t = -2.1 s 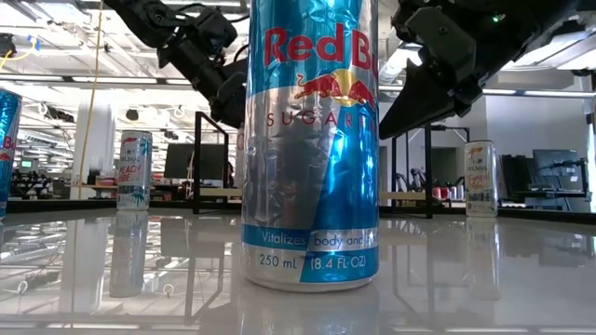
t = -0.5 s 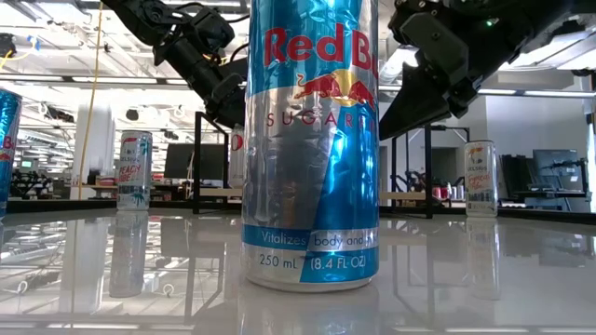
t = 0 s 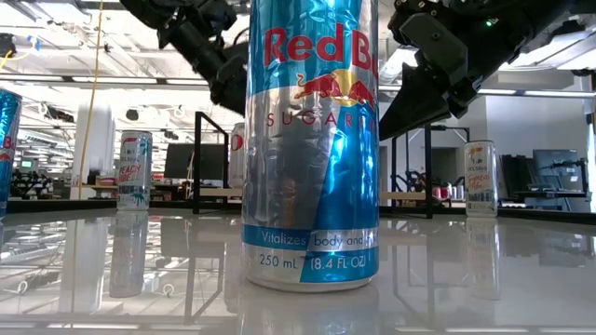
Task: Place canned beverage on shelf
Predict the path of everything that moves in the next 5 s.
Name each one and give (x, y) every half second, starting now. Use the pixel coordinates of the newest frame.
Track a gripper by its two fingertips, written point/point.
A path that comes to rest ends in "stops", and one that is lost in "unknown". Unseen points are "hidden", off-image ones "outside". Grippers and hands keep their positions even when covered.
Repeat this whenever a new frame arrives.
robot's left gripper: (254, 117)/(261, 111) (234, 69)/(237, 55) (162, 71)/(173, 68) (136, 123)/(154, 124) (153, 120)/(170, 114) (169, 51)/(169, 22) outside (175, 9)/outside (178, 24)/outside (176, 28)/outside (175, 33)/outside
robot's right gripper: (374, 137)/(375, 137) (366, 129)/(367, 129) (335, 93)/(336, 94) (333, 102)/(335, 103) (338, 108)/(340, 109) outside outside outside outside outside/(314, 25) (293, 14)/(296, 70)

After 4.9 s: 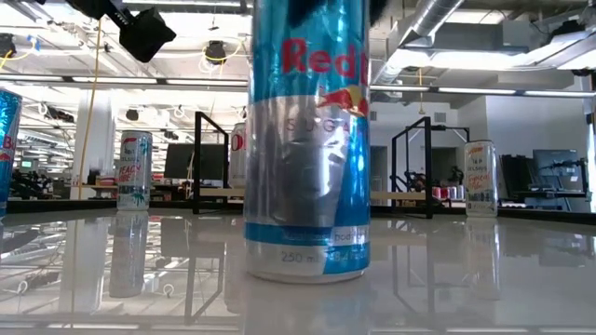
blue Red Bull can: (309, 135) (339, 116) (307, 85) (302, 122) (297, 143) (302, 147) (301, 149) (305, 154) (305, 155) stops
robot's left gripper: (175, 32)/outside (176, 37)/outside (178, 36)/outside (190, 38)/(150, 3) (204, 40)/(177, 19) (206, 45)/(181, 23) (210, 36)/(187, 12) stops
robot's right gripper: (290, 5)/(294, 67) (320, 26)/(315, 64) (291, 21)/(299, 34) (294, 113)/(306, 115) (294, 124)/(305, 127) (297, 129)/(307, 132) (297, 136)/(307, 140) (298, 135)/(308, 139) (298, 136)/(308, 140) (297, 136)/(308, 140) (293, 127)/(304, 132)

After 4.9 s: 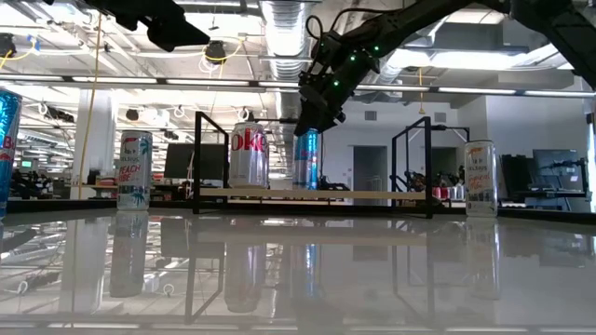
blue Red Bull can: (4, 153) (4, 153) (4, 153) (4, 153) (4, 153) (4, 153) (4, 153) (4, 153) (11, 147) (29, 132) (48, 117)
robot's left gripper: (209, 39)/(186, 15) (209, 40)/(185, 17) (206, 45)/(182, 21) (208, 40)/(186, 14) (207, 43)/(184, 17) (169, 32)/outside (80, 52)/(39, 8) (38, 99)/outside (20, 119)/outside (0, 118)/outside (8, 105)/outside
robot's right gripper: (294, 133)/(305, 137) (316, 103)/(324, 110) (323, 162)/(325, 162) (316, 156)/(316, 156) (310, 153)/(311, 153) (304, 100)/(304, 101) (301, 38)/(302, 38) (320, 8)/(320, 8) (303, 43)/(303, 44) (301, 28)/(302, 28) (325, 61)/(325, 62)

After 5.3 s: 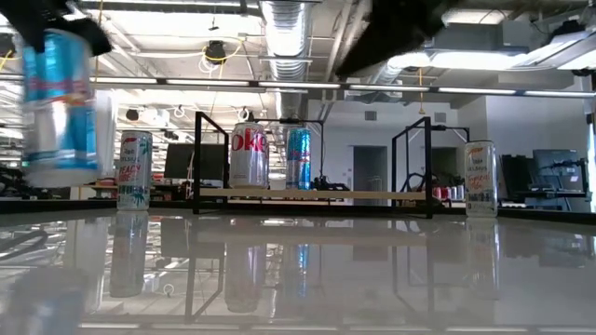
blue Red Bull can: (59, 108) (224, 107) (296, 134) (299, 153) (297, 152) (297, 152) (302, 152) stops
robot's left gripper: (80, 75)/(47, 48) (254, 61)/(246, 47) (300, 119)/(300, 114) (296, 133)/(297, 129) (294, 129)/(294, 126) (297, 129)/(298, 125) (302, 128)/(303, 123) (293, 130)/(294, 129) (295, 109)/(296, 105) (273, 76)/(273, 67) (234, 40)/(227, 25)
robot's right gripper: (339, 78)/(339, 78) (361, 82)/(361, 83) (376, 106)/(376, 106) (375, 111)/(375, 112) (375, 111)/(375, 111) (375, 111)/(375, 111) (376, 113)/(376, 113) (376, 113)/(376, 113) (377, 113)/(376, 114) (362, 97)/(362, 97) (322, 120)/(323, 120)

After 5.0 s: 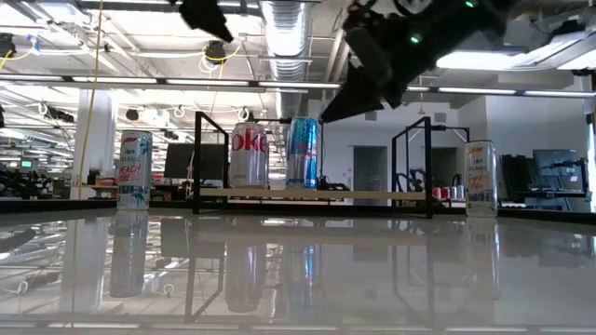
white Celsius Peach Vibe can: (134, 170) (134, 170) (134, 170) (134, 170) (134, 170) (134, 170) (134, 170) (134, 170) (134, 164) (134, 158) (151, 141)
robot's left gripper: (234, 40)/(227, 25) (188, 39)/(178, 17) (176, 48)/(161, 26) (175, 48)/(160, 25) (175, 67)/(173, 54) (165, 96)/(179, 96) (147, 131)/(166, 132) (139, 134)/(159, 136) (130, 145)/(150, 148) (133, 145)/(146, 147) (128, 111)/(140, 105)
robot's right gripper: (322, 120)/(323, 120) (327, 127)/(328, 127) (321, 132)/(322, 132) (304, 156)/(305, 157) (325, 120)/(325, 121) (353, 66)/(353, 67) (360, 68)/(360, 69) (349, 84)/(348, 84) stops

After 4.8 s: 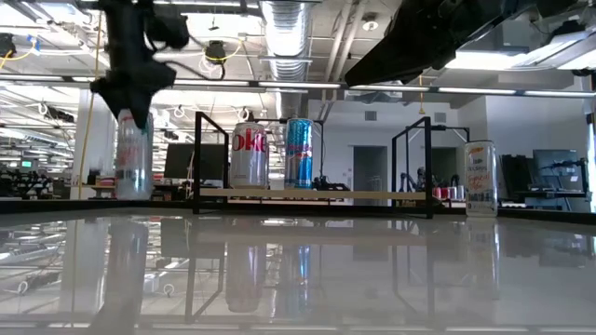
white Celsius Peach Vibe can: (134, 154) (178, 121) (266, 117) (281, 149) (266, 154) stops
robot's left gripper: (130, 130)/(142, 128) (157, 91)/(165, 76) (253, 89)/(260, 73) (271, 116)/(280, 104) (270, 110)/(281, 93) (245, 47)/(252, 41) (188, 43)/(176, 23) (186, 58)/(154, 32) (206, 128)/(188, 121) (231, 171)/(225, 170) (245, 169)/(239, 164)
robot's right gripper: (347, 81)/(347, 82) (346, 79)/(346, 79) (347, 80)/(347, 81) (355, 93)/(354, 94) (355, 93)/(354, 94) (354, 93)/(354, 94) (329, 50)/(329, 51) outside/(302, 3) outside/(301, 27) (278, 73)/(303, 90) (262, 113)/(292, 123)

